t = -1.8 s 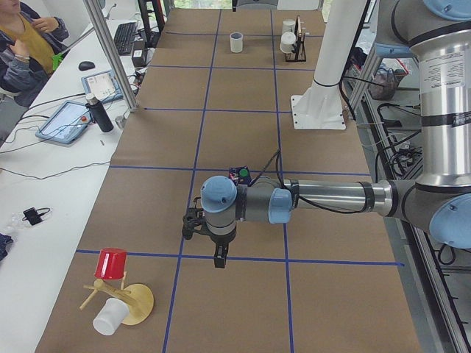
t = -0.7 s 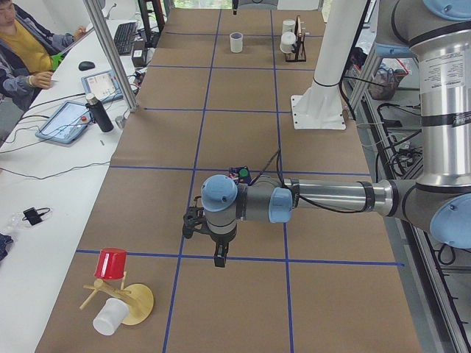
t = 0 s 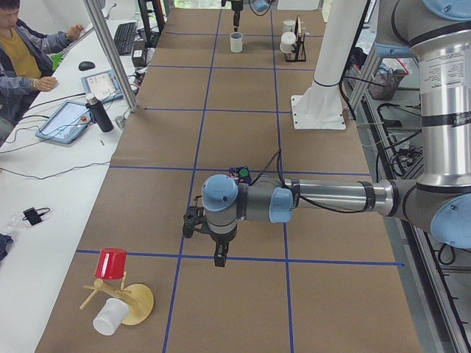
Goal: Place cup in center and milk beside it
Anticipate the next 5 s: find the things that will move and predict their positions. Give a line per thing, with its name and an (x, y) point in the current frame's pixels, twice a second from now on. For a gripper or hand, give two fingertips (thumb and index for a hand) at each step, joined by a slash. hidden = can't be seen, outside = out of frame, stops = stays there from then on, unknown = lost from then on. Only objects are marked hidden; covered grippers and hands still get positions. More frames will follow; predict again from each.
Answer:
white cup: (236, 43) (236, 43) (236, 43) (236, 43) (232, 58) (229, 74) (233, 90) (230, 99) (228, 100) (225, 101) (223, 101)
left gripper: (219, 266)/(220, 261) (219, 266)/(220, 261) (219, 266)/(220, 261) (219, 266)/(220, 261) (220, 266)/(220, 261) (220, 266)/(221, 260) (221, 266)/(222, 261) (222, 264)/(223, 259) (223, 257)/(224, 252) (223, 250)/(224, 244) (225, 240)/(225, 235)
right gripper: (235, 32)/(235, 29) (236, 35)/(236, 32) (237, 37)/(237, 35) (238, 37)/(238, 35) (233, 51)/(233, 48) (230, 66)/(230, 63) (233, 82)/(233, 79) (231, 91)/(231, 88) (228, 91)/(228, 88) (224, 92)/(224, 88) (222, 91)/(222, 87)
hand on the left: (52, 79)/(58, 83) (50, 79)/(57, 83) (49, 79)/(55, 83) (47, 73)/(52, 79) (49, 67)/(55, 72) (51, 64)/(58, 66) (50, 67)/(56, 69) (51, 64)/(56, 67) (47, 60)/(52, 63) (43, 56)/(47, 60) (40, 53)/(43, 57)
hand on the right: (77, 28)/(83, 29) (61, 44)/(67, 47) (46, 60)/(52, 65) (46, 63)/(52, 67) (47, 62)/(53, 65) stops

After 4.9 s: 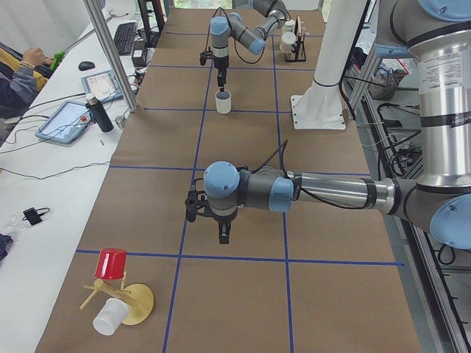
blue and white milk carton: hidden hidden hidden (240, 188) (240, 188) (240, 188) (233, 171) (227, 154) (226, 133) (229, 112) (232, 106)
left gripper: (224, 243)/(224, 238) (229, 223)/(229, 218) (235, 203)/(234, 198) (241, 183)/(239, 178) (241, 182)/(240, 176) (241, 182)/(239, 176) (233, 165)/(232, 159) (225, 147)/(225, 141) (224, 126)/(223, 121) (226, 103)/(225, 99) (228, 97)/(227, 94)
right gripper: (222, 92)/(222, 88) (225, 83)/(225, 80) (228, 75)/(228, 72) (232, 66)/(232, 63) (232, 65)/(232, 63) (233, 65)/(233, 63) (232, 61)/(232, 58) (231, 55)/(231, 52) (233, 46)/(233, 43) (237, 34)/(237, 31) (239, 31)/(239, 28)

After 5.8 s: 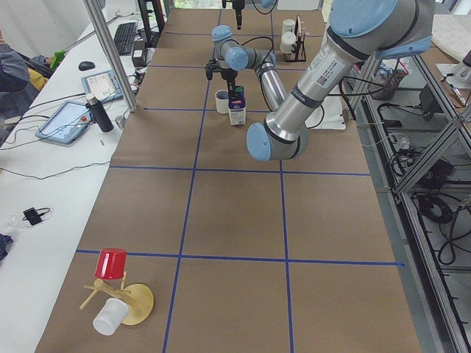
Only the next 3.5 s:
left gripper: (233, 98)/(232, 94) (230, 105)/(230, 101) (227, 114)/(227, 109) (222, 152)/(221, 147) (213, 196)/(211, 191) (210, 220)/(208, 215) (212, 224)/(212, 220) (215, 229)/(215, 224)
right gripper: (239, 30)/(239, 27) (238, 29)/(238, 26) (238, 28)/(238, 25) (237, 24)/(237, 21) (238, 16)/(238, 13) (238, 12)/(238, 10) stops

